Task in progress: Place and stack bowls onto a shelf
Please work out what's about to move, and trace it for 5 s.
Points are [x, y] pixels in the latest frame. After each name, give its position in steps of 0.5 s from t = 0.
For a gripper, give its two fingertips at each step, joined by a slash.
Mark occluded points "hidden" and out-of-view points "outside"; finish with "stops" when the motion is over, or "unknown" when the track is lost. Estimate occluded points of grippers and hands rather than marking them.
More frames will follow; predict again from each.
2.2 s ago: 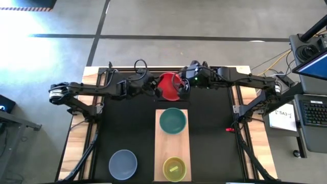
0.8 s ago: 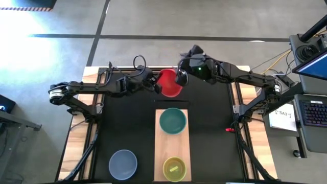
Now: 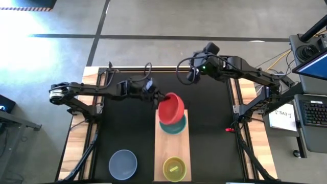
red bowl: [171, 108] [170, 113] [168, 117] [169, 119] stops
blue bowl: [123, 165] [123, 165] [123, 165] [123, 165] [123, 165] [123, 165] [123, 165] [123, 165] [123, 165] [125, 163] [134, 153]
left gripper: [170, 98]/[168, 96] [169, 103]/[167, 101] [167, 107]/[165, 106] [168, 109]/[166, 108] [168, 114]/[167, 110] [160, 123]/[160, 118] [140, 140]/[143, 134] [120, 158]/[126, 151] [124, 159]/[129, 152] [128, 156]/[130, 154] [135, 144]/[136, 142]
right gripper: [189, 75]/[192, 70] [190, 79]/[194, 74] [192, 83]/[196, 79] [192, 83]/[196, 79] [193, 84]/[197, 80] [193, 84]/[197, 80] stops

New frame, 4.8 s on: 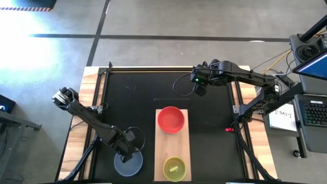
blue bowl: [128, 162] [142, 140] [152, 104] [159, 75] [164, 68] [166, 69] [168, 70] [170, 72] [182, 75] [190, 87] [183, 115]
left gripper: [131, 154]/[133, 152] [140, 130]/[141, 128] [145, 95]/[144, 93] [152, 70]/[150, 69] [157, 65]/[155, 64] [158, 66]/[156, 65] [159, 67]/[156, 65] [160, 68]/[157, 66] [163, 72]/[159, 67] [154, 81]/[152, 74] [144, 89]/[144, 81]
right gripper: [195, 85]/[199, 81] [194, 88]/[198, 83] [188, 86]/[191, 80] [178, 78]/[183, 72] [174, 72]/[179, 67] [174, 71]/[179, 66] [175, 70]/[179, 67] [177, 69]/[179, 67] [188, 68]/[191, 66] [198, 76]/[200, 75] [188, 104]/[190, 102]

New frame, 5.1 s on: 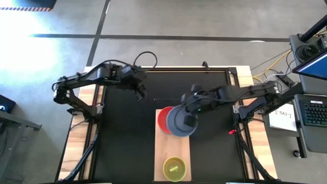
blue bowl: [181, 121] [178, 121] [175, 121] [172, 121] stops
left gripper: [143, 90]/[143, 83] [138, 95]/[140, 87] [134, 99]/[136, 91] [130, 103]/[133, 96] [124, 99]/[127, 92] [122, 99]/[122, 92] [122, 100]/[119, 94] [127, 103]/[124, 97] [131, 106]/[128, 100] [133, 108]/[131, 102] [134, 108]/[131, 102]
right gripper: [185, 110]/[187, 108] [181, 110]/[182, 107] [176, 110]/[178, 107] [172, 110]/[173, 106] [180, 104]/[181, 97] [188, 103]/[189, 97] [195, 105]/[196, 100] [197, 108]/[198, 102] [199, 111]/[200, 105] [200, 112]/[201, 106] [202, 107]/[202, 103]

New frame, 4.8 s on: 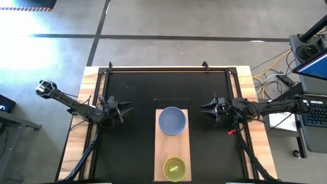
left gripper: [134, 108]/[131, 102] [134, 108]/[131, 102] [133, 107]/[131, 101] [129, 103]/[128, 98] [124, 97]/[122, 93] [118, 84]/[115, 81] [115, 79]/[111, 78] stops
right gripper: [200, 111]/[200, 106] [204, 101]/[204, 97] [205, 97]/[206, 93] [206, 95]/[207, 92] [209, 92]/[211, 89] [216, 85]/[217, 83] [221, 79]/[223, 77] stops

